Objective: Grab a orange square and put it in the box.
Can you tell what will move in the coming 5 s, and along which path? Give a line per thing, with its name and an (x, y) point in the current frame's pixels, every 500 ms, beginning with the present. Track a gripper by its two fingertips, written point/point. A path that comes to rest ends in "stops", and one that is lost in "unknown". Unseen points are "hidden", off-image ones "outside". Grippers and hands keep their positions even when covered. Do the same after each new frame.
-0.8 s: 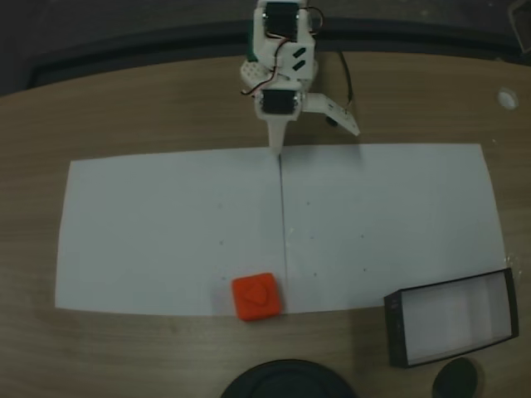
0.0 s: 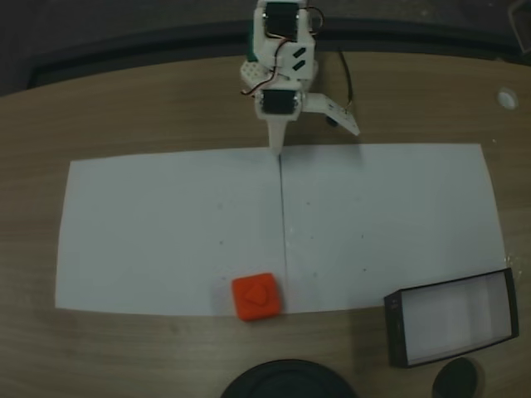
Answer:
orange cube: (256, 297) (256, 297) (256, 297) (256, 297) (256, 297) (291, 295) (378, 289) (455, 291) (472, 298) (458, 305) (449, 312)
gripper: (273, 168)/(273, 168) (269, 173)/(269, 174) (250, 135)/(256, 157) (243, 247)/(257, 206) (250, 299)/(263, 246) (261, 304)/(269, 253) (309, 319)/(307, 295) outside/(504, 271) (503, 303)/(483, 293) (485, 309)/(460, 291) (469, 316)/(456, 305)

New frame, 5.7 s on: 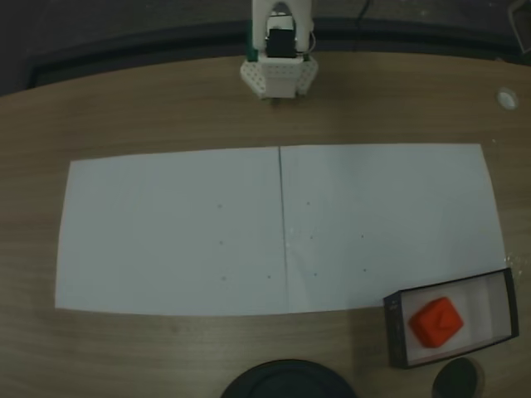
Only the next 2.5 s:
gripper: outside outside outside (252, 137)/(252, 137) (259, 173)/(259, 173) (262, 167)/(262, 167)

